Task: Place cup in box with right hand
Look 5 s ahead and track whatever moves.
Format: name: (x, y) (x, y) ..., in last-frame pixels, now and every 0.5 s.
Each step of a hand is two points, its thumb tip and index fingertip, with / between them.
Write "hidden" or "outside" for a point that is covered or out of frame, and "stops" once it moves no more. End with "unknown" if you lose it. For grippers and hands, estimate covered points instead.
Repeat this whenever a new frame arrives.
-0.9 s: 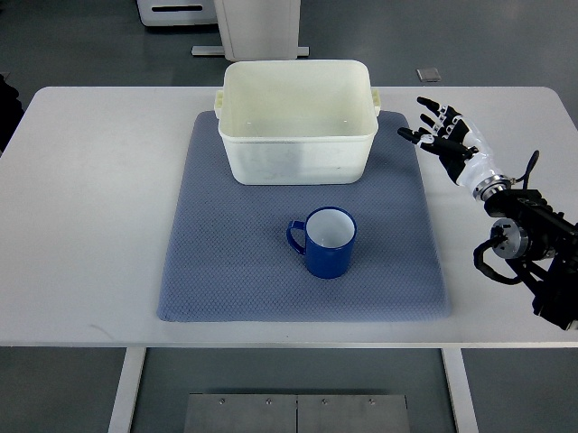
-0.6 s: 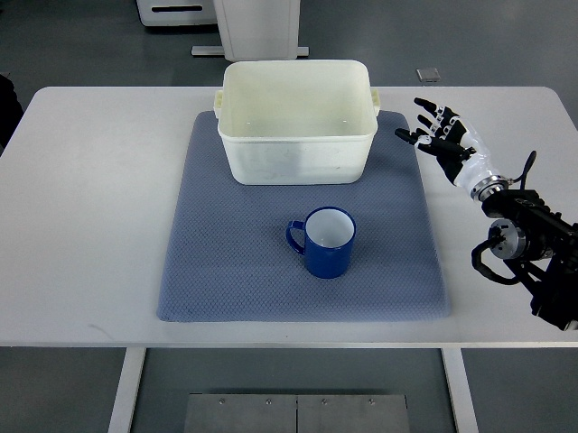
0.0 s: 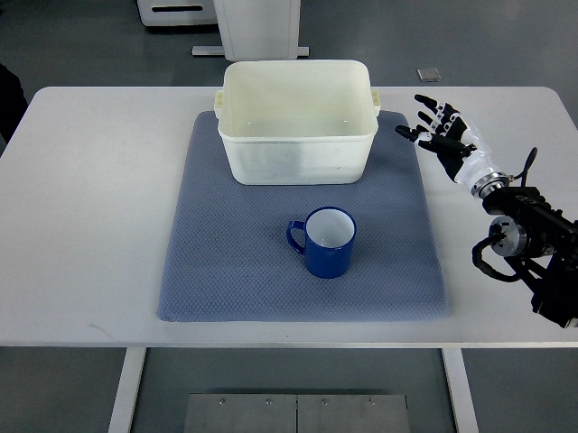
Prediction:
right robot hand: (396, 128)/(415, 97) (396, 122)/(415, 91) (395, 119)/(415, 87) (387, 107)/(405, 71) (366, 83)/(380, 36) (317, 115)/(313, 40) (294, 190)/(272, 121) (304, 224)/(280, 165) (311, 237)/(288, 180) (313, 249)/(289, 192) (314, 258)/(290, 203)

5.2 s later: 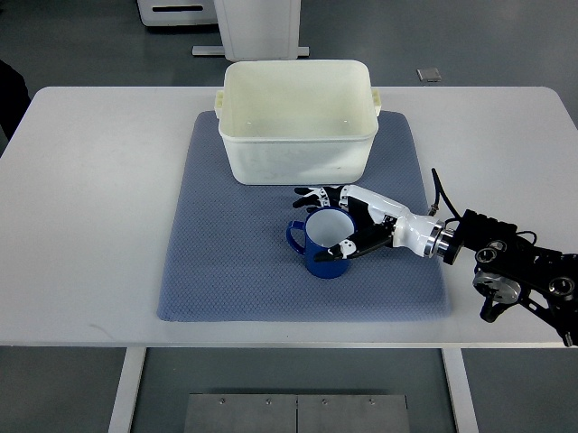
blue enamel mug: (328, 242) (327, 240) (325, 238) (333, 202) (347, 126) (341, 79) (323, 84) (322, 90) (327, 116) (333, 142) (333, 142)
right robot hand: (314, 258)/(293, 206) (317, 264)/(298, 212) (315, 259)/(300, 213) (323, 220)/(305, 176) (334, 144)/(317, 95) (323, 93)/(316, 45) (302, 94)/(304, 51) (299, 103)/(302, 59) (298, 114)/(300, 64) (328, 98)/(336, 46) (392, 76)/(410, 34)

